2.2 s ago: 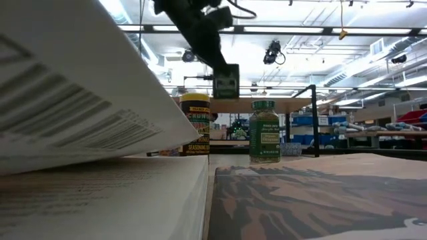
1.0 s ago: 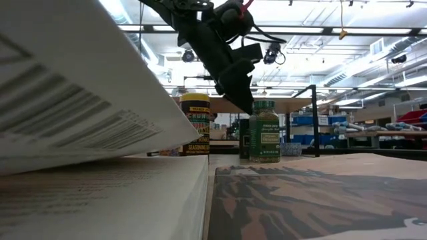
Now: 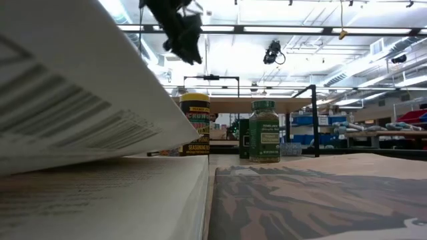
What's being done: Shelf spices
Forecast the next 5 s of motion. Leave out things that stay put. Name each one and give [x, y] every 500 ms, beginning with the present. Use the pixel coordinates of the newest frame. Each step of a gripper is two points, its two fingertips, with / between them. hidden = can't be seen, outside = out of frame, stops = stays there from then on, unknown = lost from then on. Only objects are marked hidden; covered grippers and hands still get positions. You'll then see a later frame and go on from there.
small red-labelled spice jar: [179, 92] [179, 92] [179, 92] [178, 83] [176, 60] [175, 42] hidden hidden hidden [141, 141] [141, 141]
robot's left gripper: [192, 64]/[200, 63] [185, 81]/[193, 81] [181, 92]/[190, 92] [183, 103]/[188, 103] [185, 94]/[189, 93] [177, 40]/[179, 35] [147, 101]/[149, 98] [139, 138]/[140, 138] [144, 152]/[147, 153] [145, 151]/[150, 152] [154, 114]/[159, 110]

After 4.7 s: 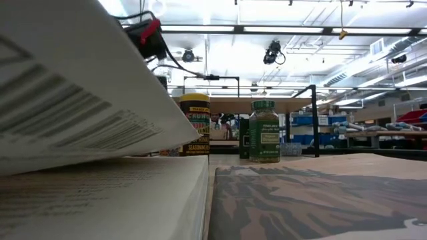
small red-labelled spice jar: [141, 141] [141, 141] [141, 141] [141, 141] [141, 141] [141, 141] [141, 141] [141, 141] [141, 141] [157, 93] [174, 86]
robot's left gripper: [148, 142]/[153, 142] [154, 81]/[158, 73] [116, 18]/[117, 7] [115, 48]/[115, 40] [133, 101]/[135, 98] [141, 126]/[143, 126] [143, 127]/[143, 126] [147, 142]/[146, 142] [145, 144]/[144, 144] [163, 95]/[162, 95] [177, 71]/[178, 71]

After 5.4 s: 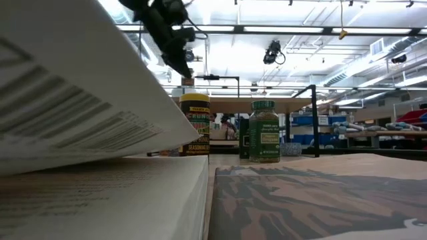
small red-labelled spice jar: [188, 81] [186, 95] [179, 96] stops
robot's left gripper: [189, 77]/[190, 76] [187, 93]/[188, 92] [181, 95]/[182, 94] [179, 96]/[180, 94] [180, 95]/[181, 94] [180, 95]/[181, 93] [179, 96]/[182, 93] [184, 93]/[186, 91] [187, 92]/[189, 89] [193, 86]/[195, 84] [216, 75]/[217, 72]

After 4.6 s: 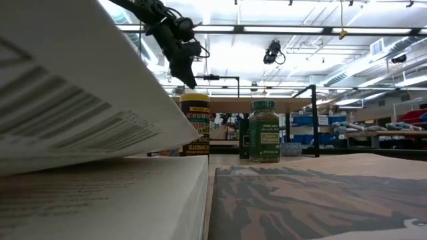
robot's left gripper: [194, 86]/[196, 83] [224, 70]/[223, 67] [238, 66]/[233, 61] [222, 95]/[220, 94] [257, 23]/[263, 14] outside outside outside outside outside outside

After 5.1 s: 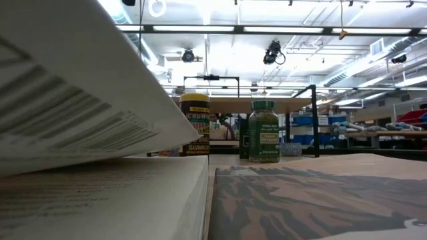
robot's left gripper: outside outside outside outside [174, 13]/[179, 6] [178, 33]/[182, 29] [175, 62]/[177, 57] [181, 75]/[185, 70] [209, 71]/[215, 64] [237, 89]/[242, 90] [238, 96]/[242, 98]

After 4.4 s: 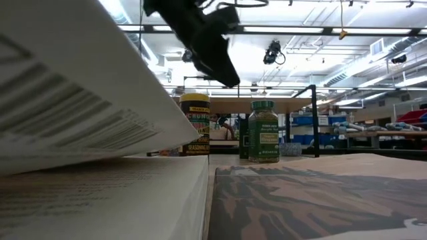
dark green spice tin: [254, 139] [254, 139] [254, 139] [254, 139] [254, 139] [254, 139] [254, 139] [254, 139] [255, 138] [257, 110] [245, 78]
robot's left gripper: [234, 85]/[239, 83] [238, 96]/[241, 98] [239, 96]/[241, 99] [241, 106]/[243, 111] [244, 108]/[247, 112] [239, 108]/[246, 113] [247, 111]/[252, 116] [248, 127]/[253, 132] [252, 127]/[255, 128] [257, 96]/[259, 97] [247, 61]/[249, 61]

